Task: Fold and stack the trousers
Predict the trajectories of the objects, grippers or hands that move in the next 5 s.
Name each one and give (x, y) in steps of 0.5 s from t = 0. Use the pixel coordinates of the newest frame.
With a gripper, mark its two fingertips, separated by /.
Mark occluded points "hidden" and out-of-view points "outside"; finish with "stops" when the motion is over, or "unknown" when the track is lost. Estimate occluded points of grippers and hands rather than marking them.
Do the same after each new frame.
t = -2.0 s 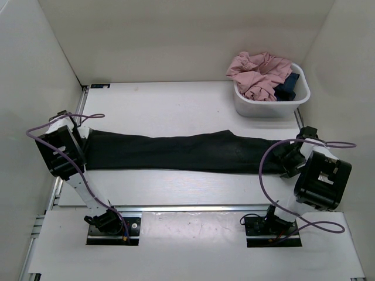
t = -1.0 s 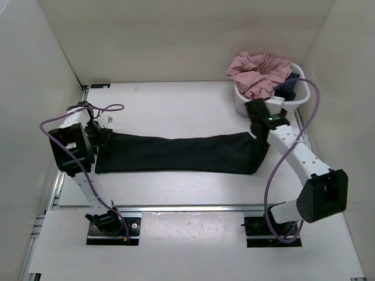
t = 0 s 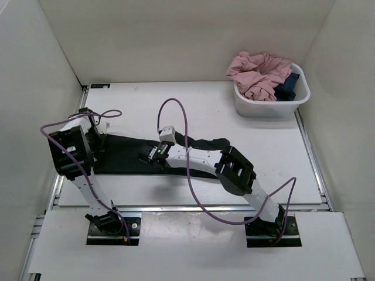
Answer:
black trousers: (165, 156) (165, 157) (165, 157) (165, 157) (165, 157) (166, 158) (186, 156) (215, 152) (206, 151) (205, 150) (195, 151)
robot's left gripper: (100, 159)/(103, 159) (98, 157)/(104, 157) (87, 125)/(98, 127) (163, 149)/(169, 154) (163, 166)/(168, 172) (163, 166)/(168, 172) (163, 147)/(170, 157) (158, 153)/(167, 161) (152, 144)/(163, 152) (143, 155)/(153, 161) (154, 156)/(158, 159)
robot's right gripper: (179, 157)/(181, 156) (148, 168)/(165, 160) (198, 153)/(198, 153) (201, 165)/(201, 165) (222, 154)/(237, 162) (214, 164)/(218, 165) (244, 149)/(244, 149) (262, 133)/(263, 133) (238, 123)/(239, 123) (235, 119)/(236, 119) (201, 123)/(202, 123)

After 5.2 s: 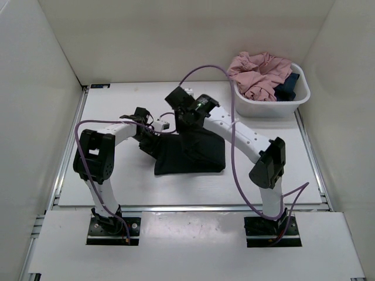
black trousers: (190, 152) (184, 152) (180, 152) stops
robot's left gripper: (155, 156)/(159, 158) (155, 156)/(160, 158) (133, 147)/(144, 149) (150, 118)/(160, 126) (142, 137)/(152, 141) (139, 133)/(149, 138) (138, 167)/(147, 171) (133, 155)/(144, 161) (82, 150)/(103, 150) (67, 164)/(88, 160) unknown
robot's right gripper: (182, 131)/(182, 131) (162, 142)/(164, 142) (144, 153)/(161, 148) (203, 147)/(203, 147) (211, 152)/(211, 152) (199, 142)/(199, 142) (207, 166)/(207, 166) (199, 146)/(219, 150) (253, 143)/(275, 154) (263, 149)/(285, 161) unknown

